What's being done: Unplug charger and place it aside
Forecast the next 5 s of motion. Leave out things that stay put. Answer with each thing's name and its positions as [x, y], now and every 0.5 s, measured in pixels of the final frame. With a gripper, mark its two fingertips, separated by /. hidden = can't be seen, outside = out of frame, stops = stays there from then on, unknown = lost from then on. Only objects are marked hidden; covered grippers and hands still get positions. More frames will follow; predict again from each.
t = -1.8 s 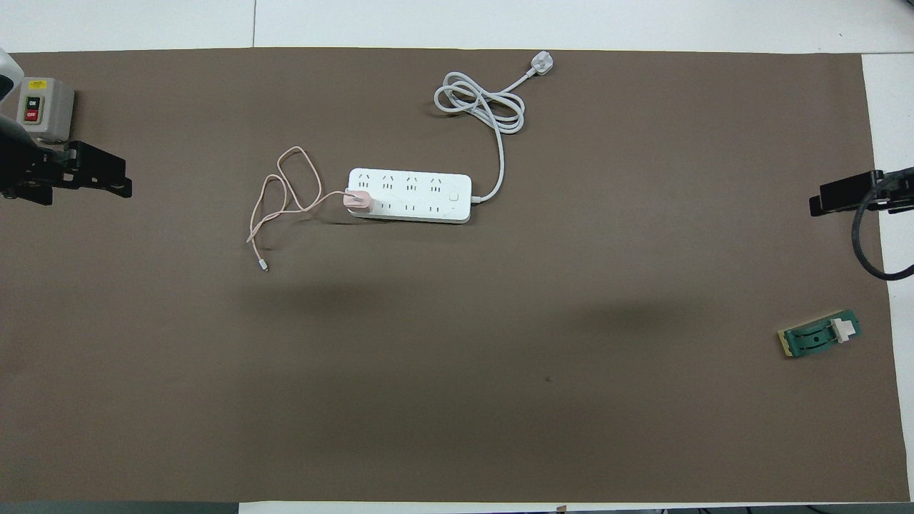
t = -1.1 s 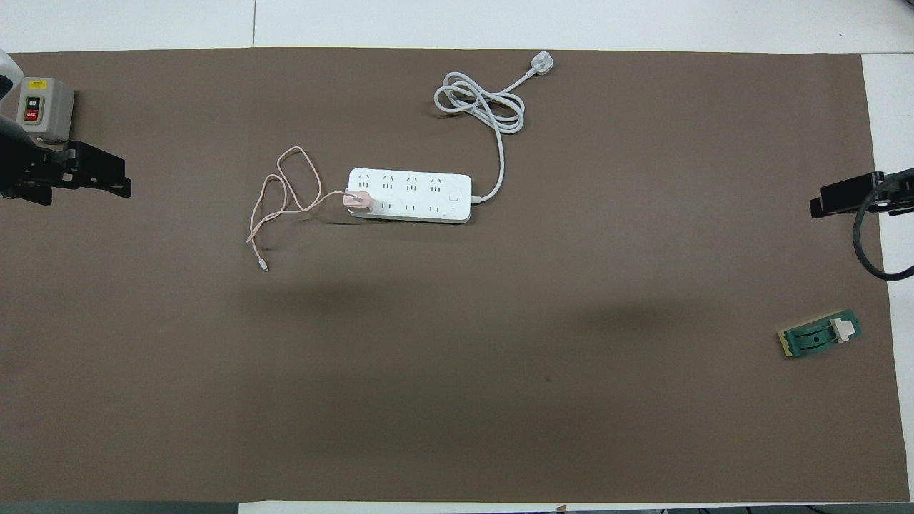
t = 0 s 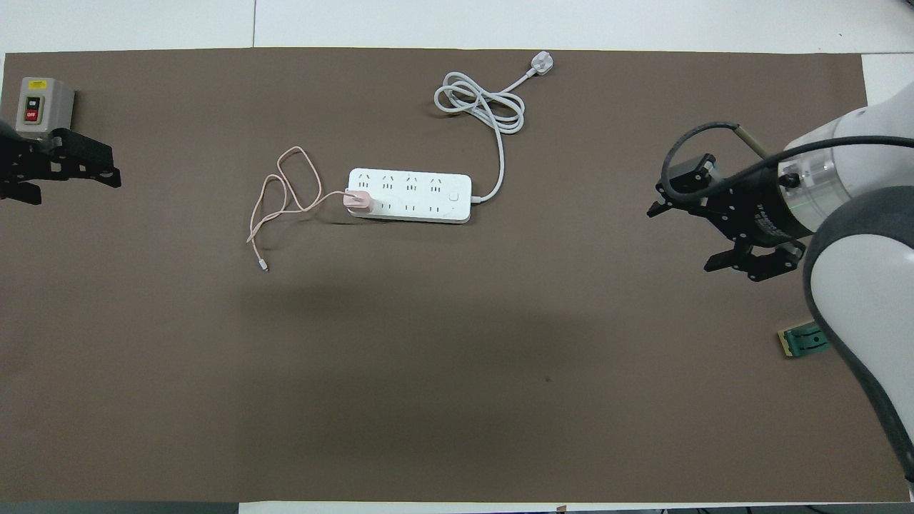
robot's left gripper: [112, 179]/[37, 194] [114, 163]/[54, 211] [134, 153]/[99, 220] [222, 145]/[207, 210] [280, 145]/[277, 204] [330, 157]/[328, 211] [350, 161]/[348, 213] [354, 156]/[352, 207] [366, 172]/[362, 221] [364, 186]/[360, 232] [360, 187]/[356, 233]
robot's right gripper: [713, 260]/[658, 212] [599, 262]/[573, 204] [537, 255]/[530, 197] [494, 241]/[495, 188] [484, 213]/[486, 162] [461, 226]/[461, 177] [449, 224]/[446, 175] [444, 227]/[441, 178] [444, 227]/[440, 179] [451, 220]/[447, 172] [452, 222]/[447, 174]

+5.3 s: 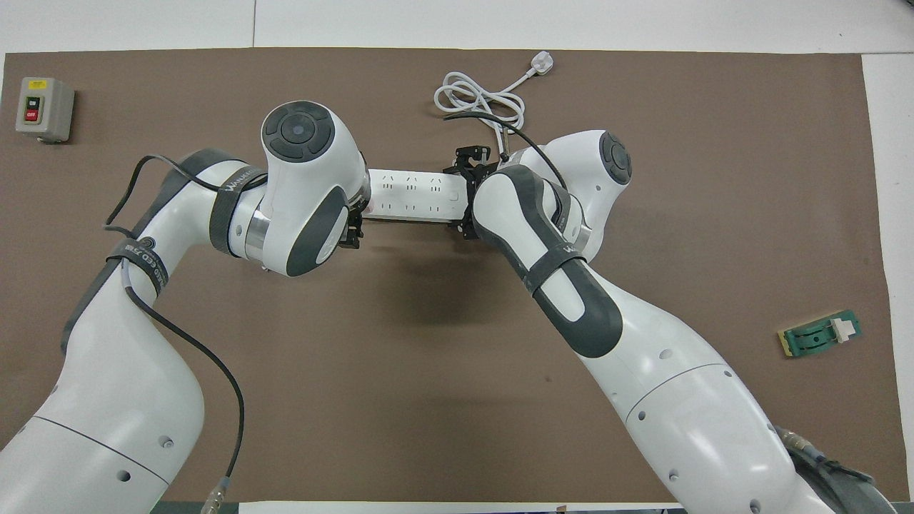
pink charger with cable: hidden hidden [358, 201] [358, 201] [356, 200] [341, 194] [334, 193] [279, 191] [186, 205] [114, 225] [146, 268]
robot's left gripper: [360, 190]/[356, 232] [360, 194]/[357, 229] [360, 194]/[358, 211] [360, 194]/[358, 211] [360, 193]/[358, 210] [339, 183]/[336, 202] [336, 183]/[332, 201] [280, 181]/[270, 198] [196, 199]/[177, 211] [108, 218]/[88, 226] [143, 264]/[126, 266]
robot's right gripper: [451, 222]/[447, 174] [451, 221]/[447, 174] [451, 221]/[447, 174] [451, 221]/[447, 174] [451, 221]/[447, 174] [451, 221]/[447, 174] [451, 221]/[447, 173] [472, 199]/[459, 149] [564, 178]/[537, 123] [719, 178]/[669, 129] [796, 198]/[733, 160]

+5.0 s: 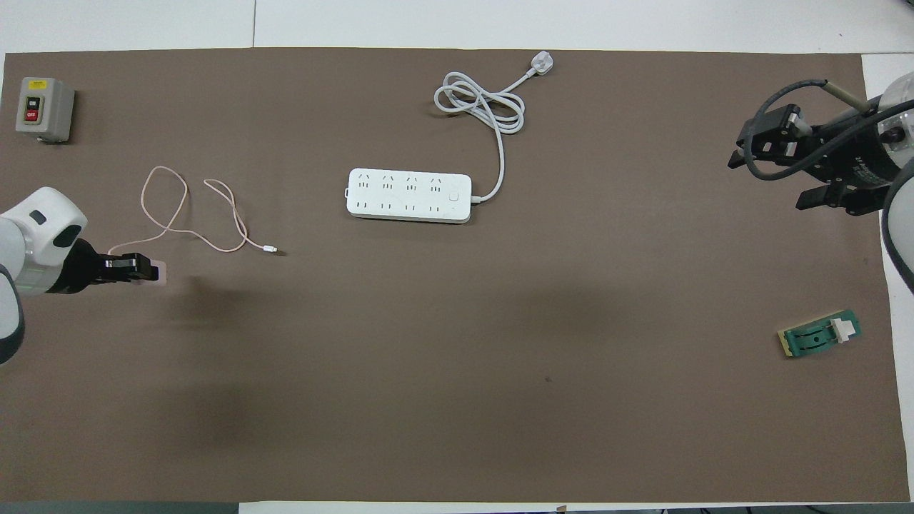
pink charger with cable: [150, 273] [165, 297] [168, 305] [160, 307] [151, 307] stops
robot's left gripper: [149, 270]/[132, 272] [166, 306]/[150, 307] [175, 303]/[148, 305] [136, 284]/[86, 288] [86, 265]/[32, 274] outside outside [33, 233]/outside [33, 236]/outside [58, 237]/outside [72, 236]/outside
robot's right gripper: [797, 199]/[734, 161] [804, 225]/[737, 191] [824, 221]/[757, 191] [843, 220]/[776, 187] [870, 219]/[803, 187] [883, 213]/[813, 195] [895, 210]/[825, 199] stops

